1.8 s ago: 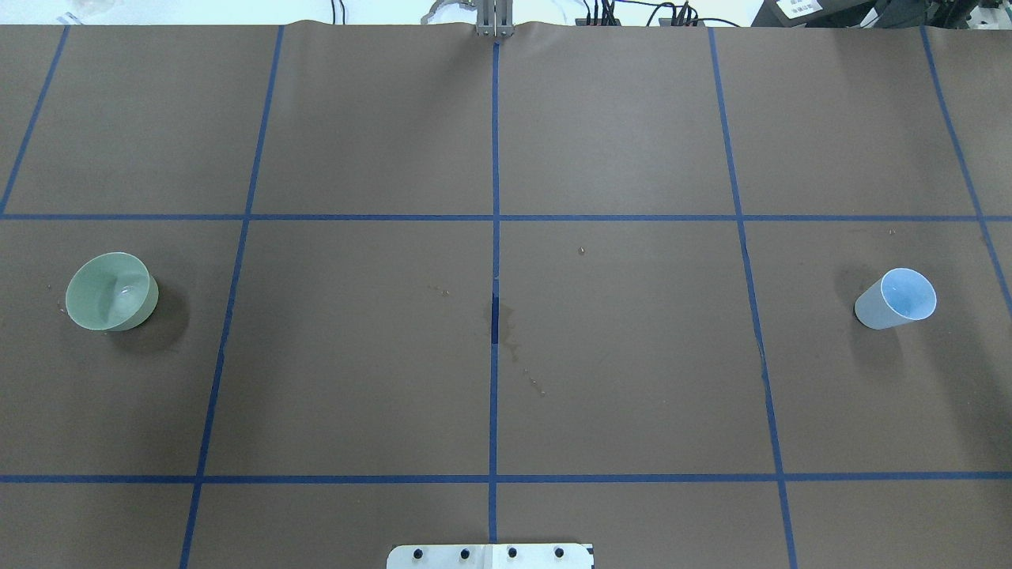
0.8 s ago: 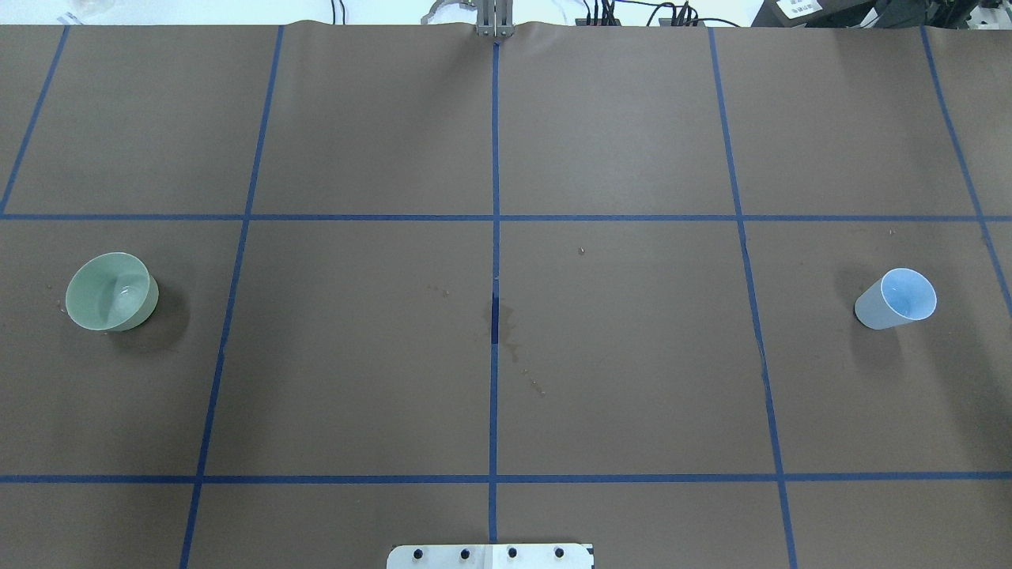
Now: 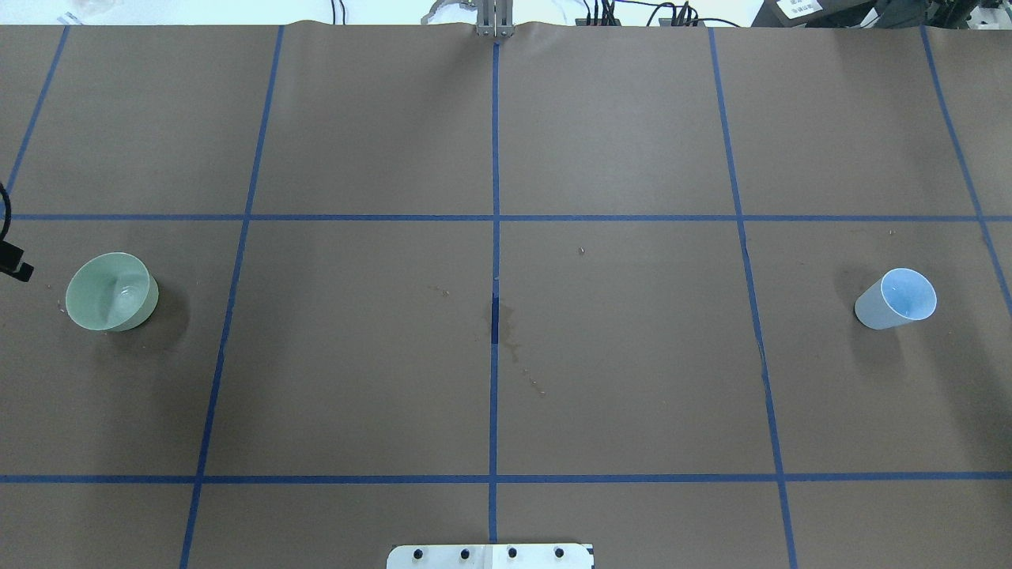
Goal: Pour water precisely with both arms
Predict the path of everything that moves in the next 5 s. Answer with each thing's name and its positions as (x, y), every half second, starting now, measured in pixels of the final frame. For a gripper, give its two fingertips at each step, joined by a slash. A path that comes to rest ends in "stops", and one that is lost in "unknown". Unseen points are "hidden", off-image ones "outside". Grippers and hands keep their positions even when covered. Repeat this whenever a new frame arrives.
pale green bowl: (112, 292) (112, 292) (112, 292) (112, 292) (119, 294) (180, 280) (339, 251) (487, 291) (500, 304) stops
robot's left gripper: outside/(21, 273) (29, 270)/(86, 276) (46, 284)/(100, 290) (53, 293)/(98, 298) (82, 299)/(84, 299) (141, 265)/(143, 265) (317, 257)/(319, 257) (446, 297)/(448, 297) (459, 310)/(461, 310) (458, 310)/(475, 309) (434, 284)/(489, 278)

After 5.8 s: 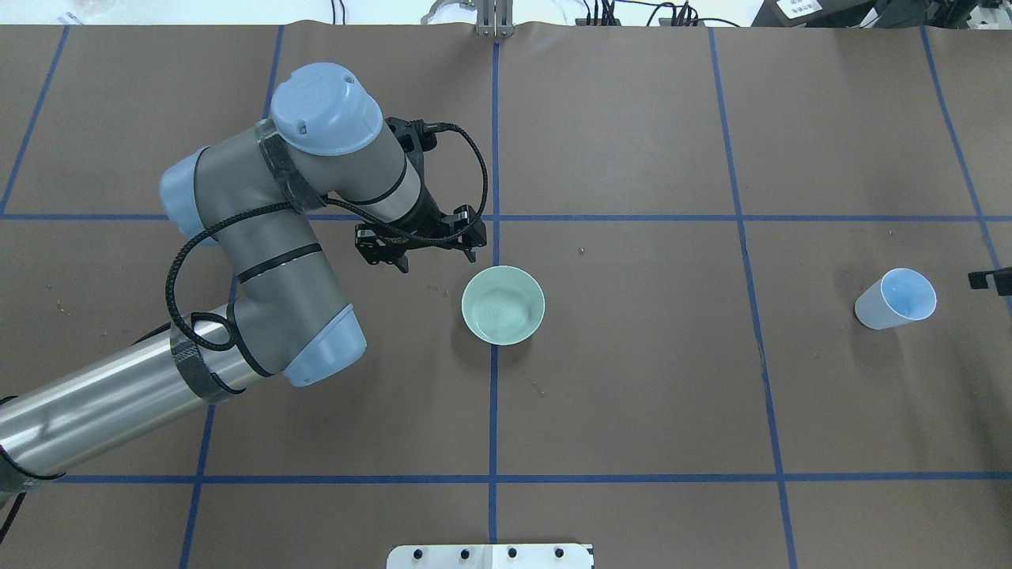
light blue cup: (895, 299) (895, 299) (895, 299) (895, 299) (895, 299) (895, 299) (895, 299) (895, 299) (891, 296) (875, 286) (841, 273)
robot's left gripper: (406, 262)/(467, 252) (399, 253)/(460, 243) (363, 221)/(424, 210) (349, 210)/(409, 198) (347, 204)/(407, 193) (343, 198)/(404, 186) (342, 196)/(403, 184) (338, 195)/(399, 182) (334, 192)/(395, 179) (333, 189)/(394, 175) (315, 181)/(377, 168)
robot's right gripper: (962, 295)/(1004, 278) (974, 335)/(1006, 309) (968, 337)/(1001, 304) (942, 345)/(974, 310) (895, 346)/(926, 311) (891, 339)/(921, 304) (884, 327)/(915, 292) (877, 318)/(910, 284) (875, 314)/(905, 283) (866, 305)/(891, 278) (824, 278)/(848, 254)

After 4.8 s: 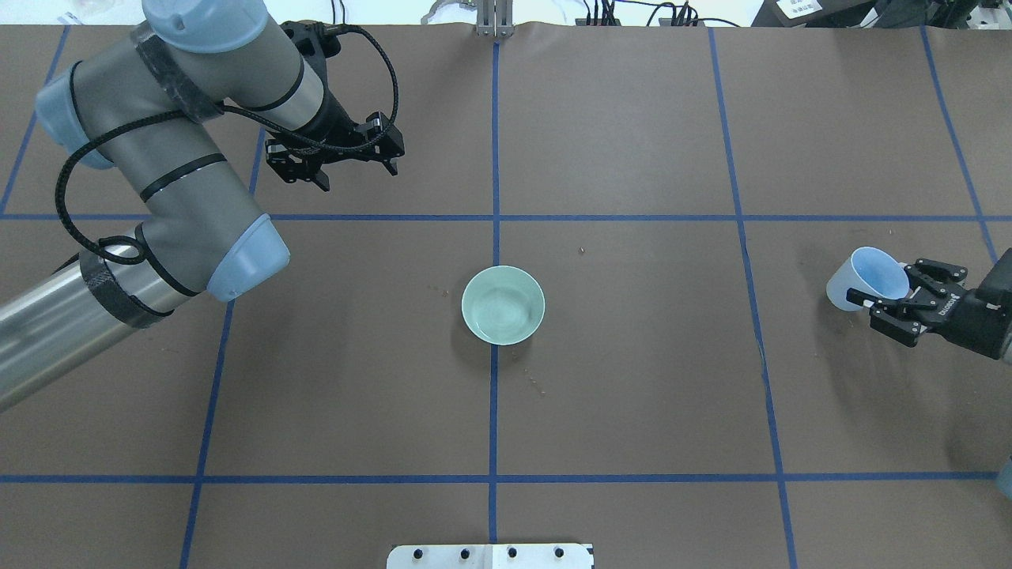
light blue cup: (865, 280) (799, 259) (732, 239) (671, 245) (615, 276) (562, 305) (567, 312) (572, 318) (568, 313) (563, 306) (563, 302)
robot's left gripper: (328, 184)/(390, 170) (280, 179)/(342, 170) (242, 169)/(304, 165) (208, 159)/(269, 158) (192, 156)/(254, 156) (191, 156)/(253, 156) stops
robot's right gripper: (847, 291)/(870, 266) (780, 253)/(806, 230) (711, 227)/(743, 205) (590, 292)/(628, 267) (545, 319)/(583, 291) (552, 326)/(587, 294) (558, 337)/(586, 302) (556, 339)/(579, 302) (558, 336)/(577, 297) (547, 325)/(565, 286) (547, 321)/(563, 280)

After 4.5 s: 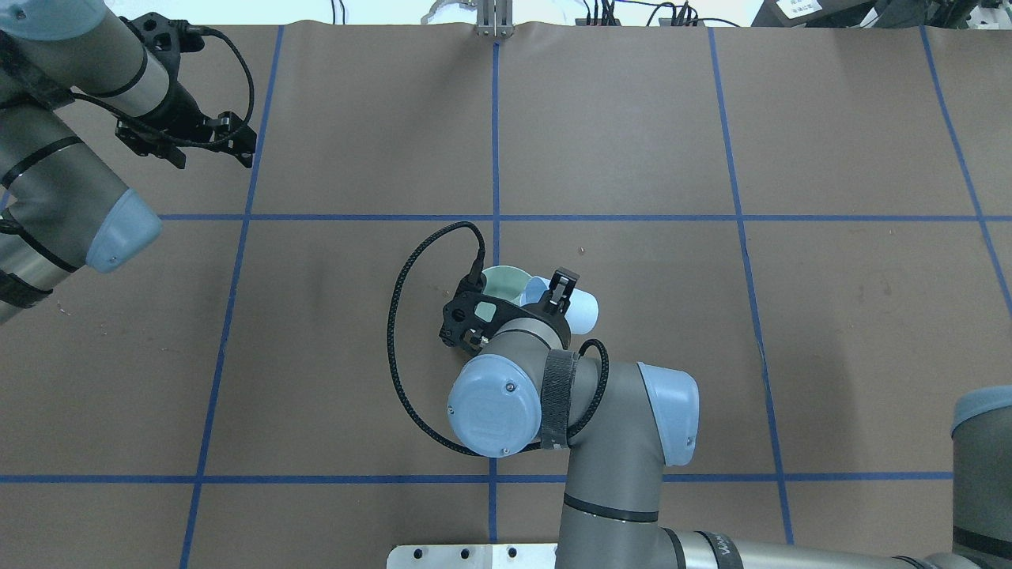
light blue cup: (563, 305) (563, 302) (561, 298) (551, 292) (561, 292) (591, 294) (719, 294) (866, 295) (916, 303) (923, 308) (924, 310)
robot's right gripper: (547, 324)/(565, 285) (547, 321)/(563, 280) (552, 320)/(565, 278) (534, 312)/(551, 271) (534, 313)/(563, 278) (589, 314)/(627, 284) (735, 308)/(772, 283) (855, 304)/(888, 283) (896, 312)/(925, 293) (905, 317)/(933, 298) (904, 319)/(932, 297)

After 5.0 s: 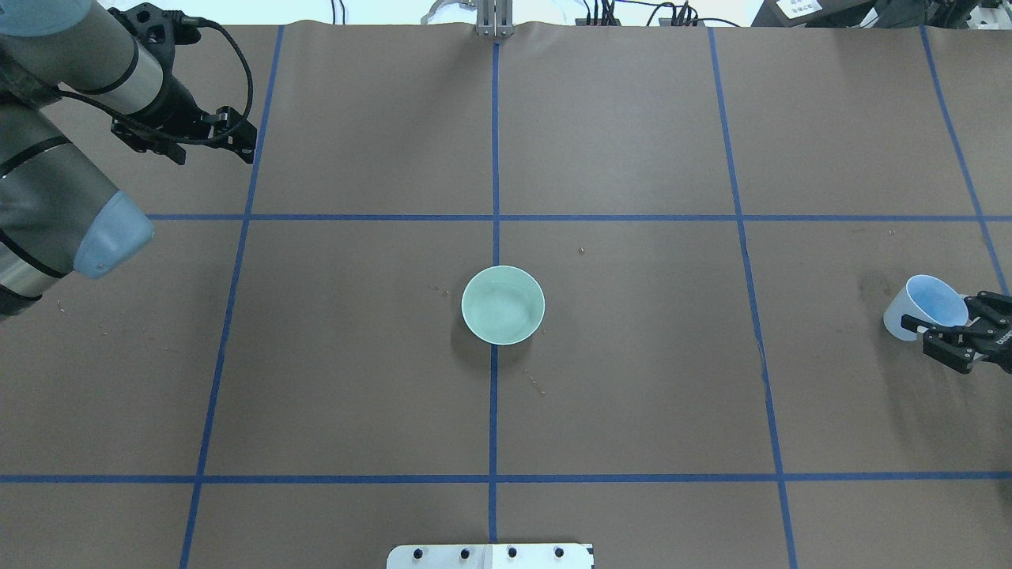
robot's left gripper: (186, 158)/(249, 158) (186, 158)/(249, 158) (186, 157)/(249, 157) (185, 157)/(249, 157) (183, 158)/(248, 157) (210, 169)/(274, 165) (327, 248)/(389, 240) (405, 300)/(463, 296) (432, 307)/(481, 305) (449, 310)/(478, 309) (463, 306)/(465, 306)
robot's right gripper: (904, 319)/(932, 297) (905, 321)/(935, 298) (914, 331)/(951, 300) (943, 352)/(976, 318) (990, 359)/outside (965, 241)/(1002, 216) (952, 160)/(994, 146) (949, 144)/(1000, 132) (966, 143)/outside stops

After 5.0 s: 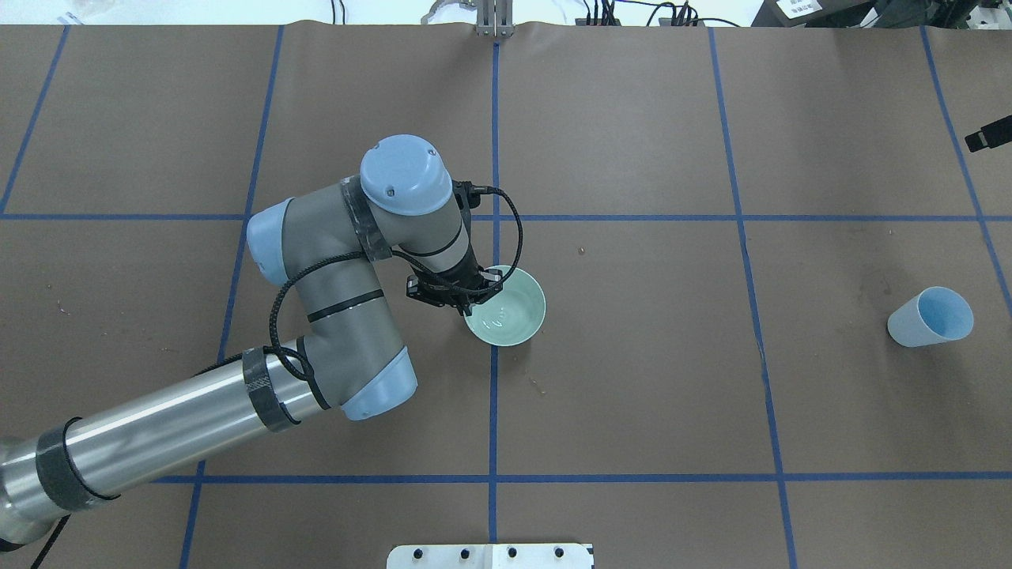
pale green bowl: (504, 307) (443, 254) (284, 245) (159, 264) (99, 283) (92, 291) stops
robot's left gripper: (463, 308)/(465, 308) (409, 257)/(410, 257) (247, 246)/(248, 246) (123, 259)/(124, 259) (62, 276)/(63, 277) (52, 286)/(55, 286) (32, 278)/(69, 287) outside/(6, 225) outside outside outside
robot's right gripper: (973, 145)/outside (985, 142)/outside outside outside outside outside outside outside outside stops

